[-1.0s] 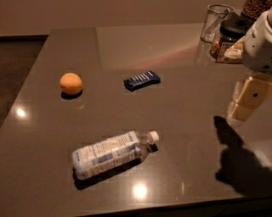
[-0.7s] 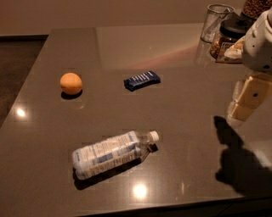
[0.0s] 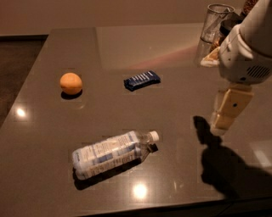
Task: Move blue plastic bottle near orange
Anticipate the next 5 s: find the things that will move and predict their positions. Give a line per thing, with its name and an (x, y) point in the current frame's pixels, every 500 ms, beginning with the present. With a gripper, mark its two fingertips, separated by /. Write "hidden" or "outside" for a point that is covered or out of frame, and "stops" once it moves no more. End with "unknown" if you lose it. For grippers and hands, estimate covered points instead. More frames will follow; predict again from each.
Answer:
clear plastic bottle with blue and white label: (113, 154) (113, 154) (113, 154) (113, 154) (113, 154) (113, 154) (113, 154) (112, 148) (111, 133) (106, 121) (101, 108)
robot gripper: (217, 133)/(201, 64) (197, 148)/(174, 79) (186, 155)/(157, 86) (180, 158)/(150, 89) (170, 164)/(139, 97) (154, 172)/(125, 108) (136, 176)/(112, 121) (126, 161)/(114, 128) (125, 144)/(115, 113) (118, 131)/(110, 103) (112, 118)/(106, 93)

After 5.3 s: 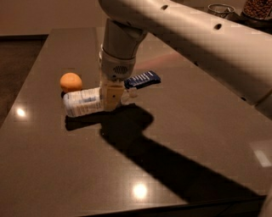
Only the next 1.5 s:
clear plastic bottle with blue and white label: (97, 100) (93, 100) (89, 99) (87, 99)
robot gripper: (108, 110)/(102, 87) (104, 109)/(99, 86) (99, 109)/(95, 86) (96, 109)/(92, 86)

